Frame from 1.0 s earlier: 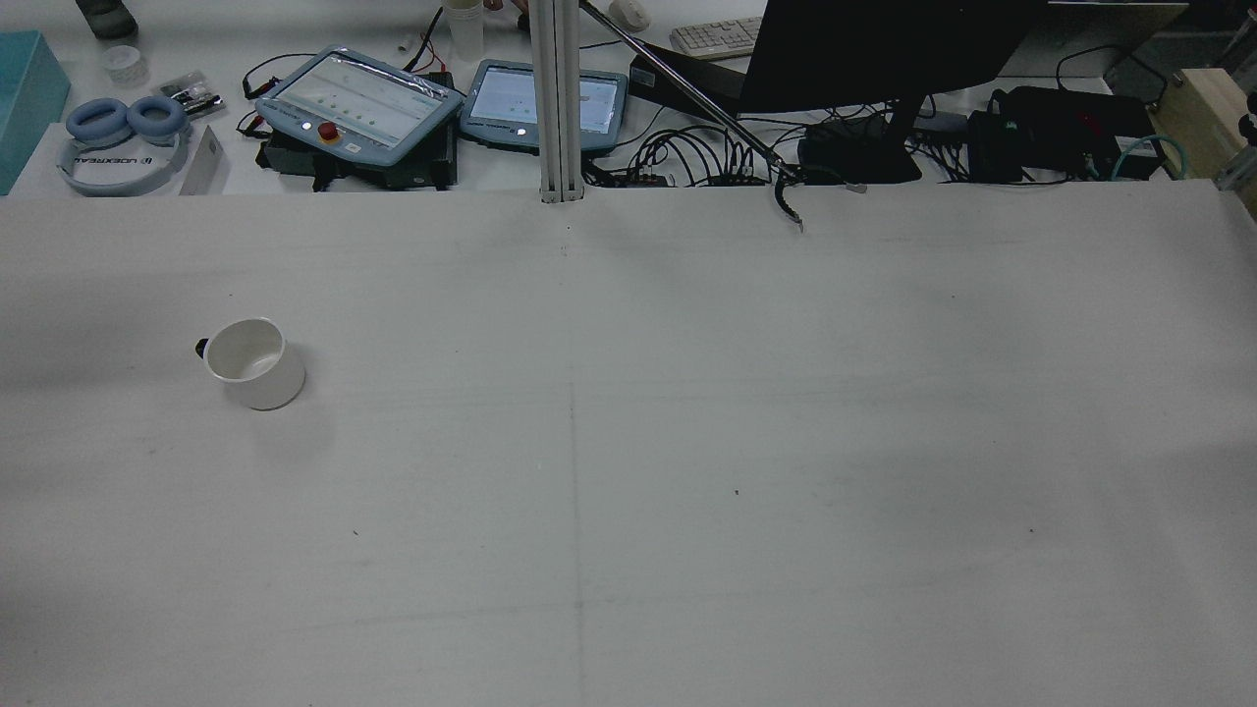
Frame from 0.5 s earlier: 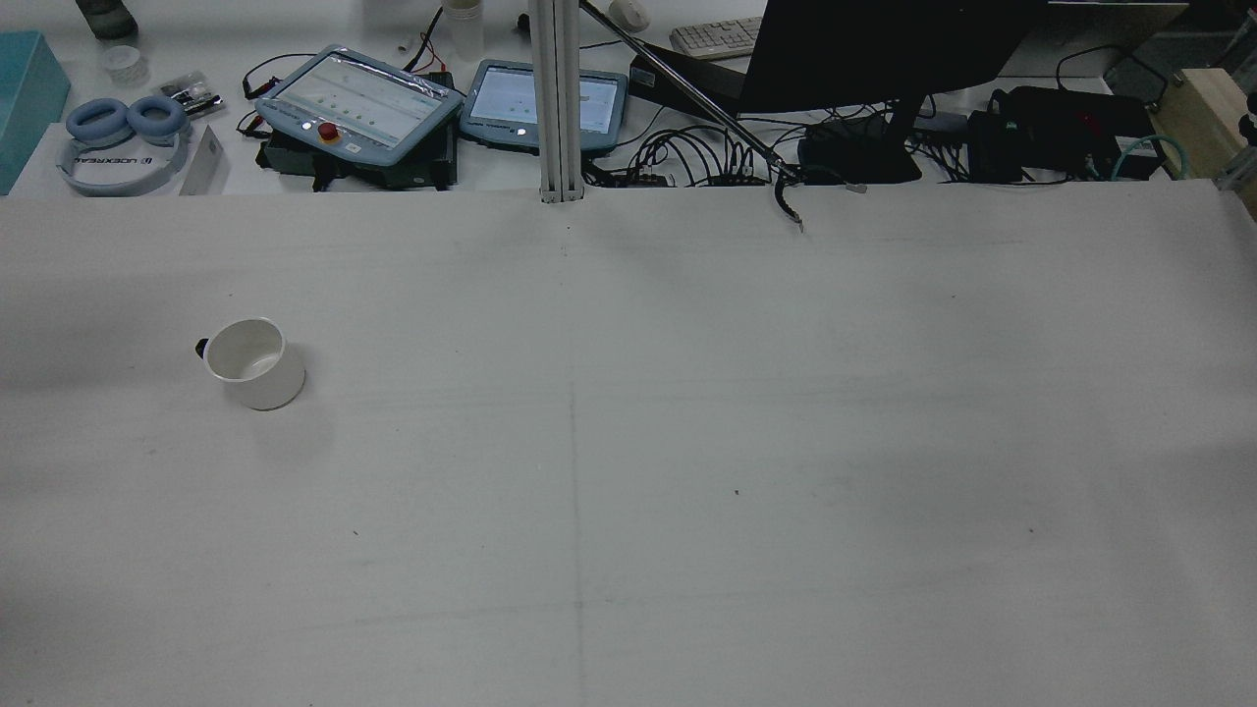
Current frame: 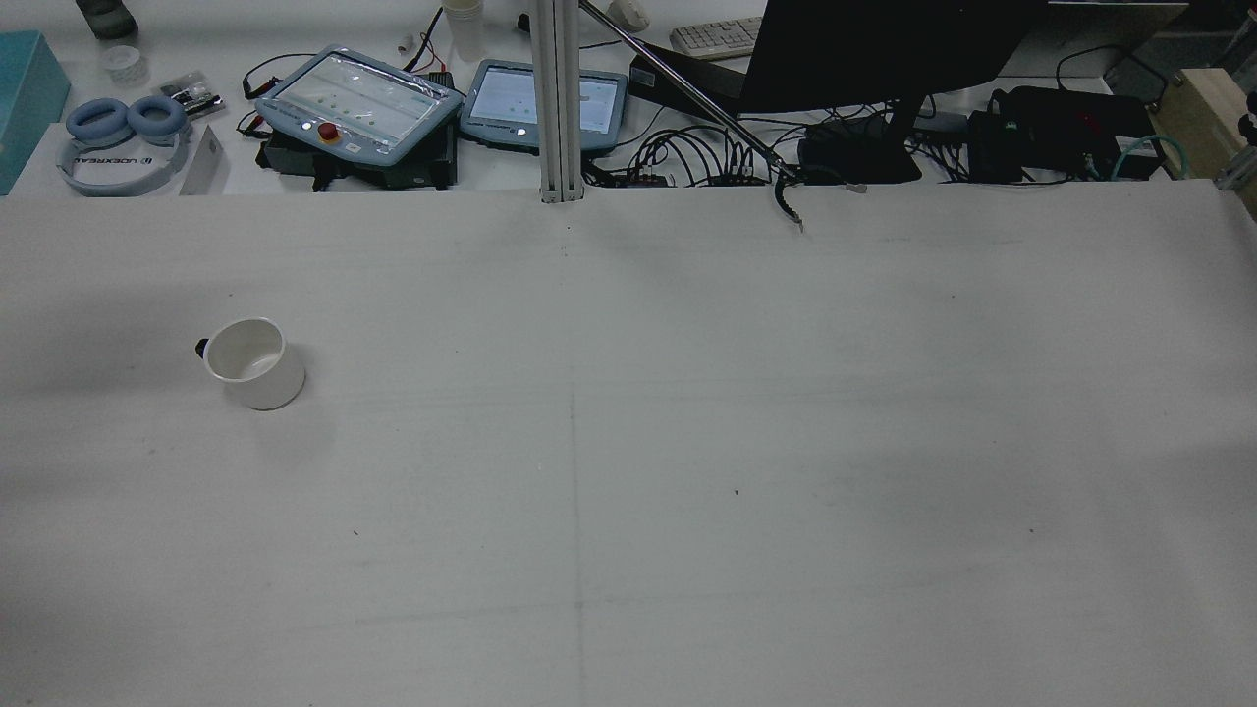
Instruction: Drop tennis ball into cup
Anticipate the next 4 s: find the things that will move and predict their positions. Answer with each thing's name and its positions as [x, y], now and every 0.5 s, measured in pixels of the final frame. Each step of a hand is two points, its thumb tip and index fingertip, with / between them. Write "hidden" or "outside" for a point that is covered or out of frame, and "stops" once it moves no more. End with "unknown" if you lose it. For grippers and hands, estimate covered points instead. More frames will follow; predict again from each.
yellow tennis ball: hidden [7, 195] [143, 253] [183, 282] [235, 294] [224, 300] [212, 309] [252, 357] [253, 357]
black and white robot hand: outside [41, 229]/[59, 127] [201, 290]/[217, 196] [235, 316]/[254, 228] [284, 329]/[304, 245] [267, 343]/[291, 245] [247, 356]/[275, 246] [237, 361]/[269, 245] [216, 336]/[248, 222]

